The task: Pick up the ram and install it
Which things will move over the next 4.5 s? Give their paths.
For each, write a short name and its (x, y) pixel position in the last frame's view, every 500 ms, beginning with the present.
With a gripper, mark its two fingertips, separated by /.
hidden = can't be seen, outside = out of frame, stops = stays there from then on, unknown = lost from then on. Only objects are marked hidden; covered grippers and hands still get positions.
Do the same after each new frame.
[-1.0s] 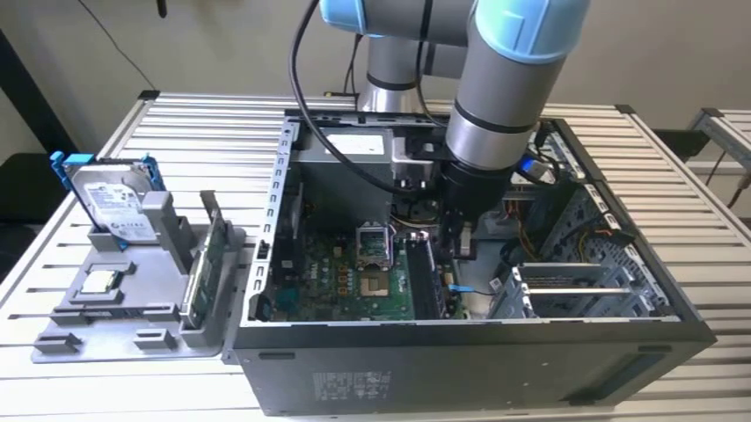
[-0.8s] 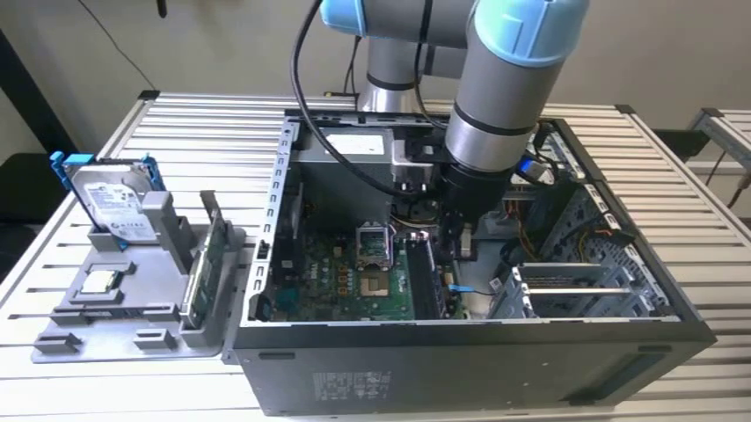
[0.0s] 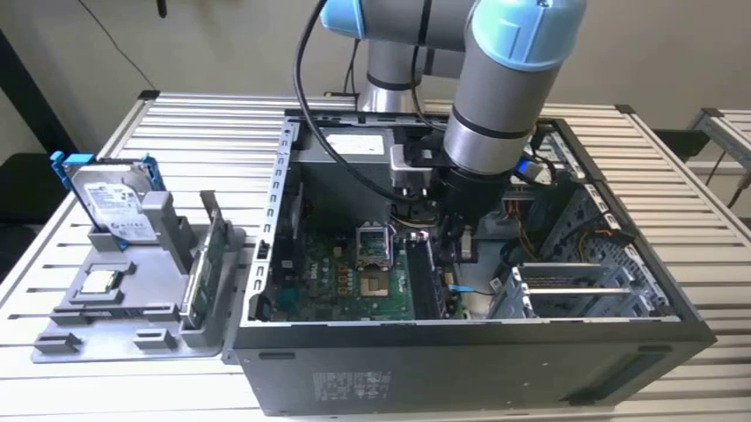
gripper: (442, 263)/(442, 264) (441, 264)/(441, 265) (440, 266)/(440, 267) (440, 269)/(440, 270) (439, 272)/(439, 272) (441, 264)/(441, 264) (444, 253)/(444, 254) (448, 242)/(448, 243) (451, 231)/(451, 232) (451, 230)/(452, 231)

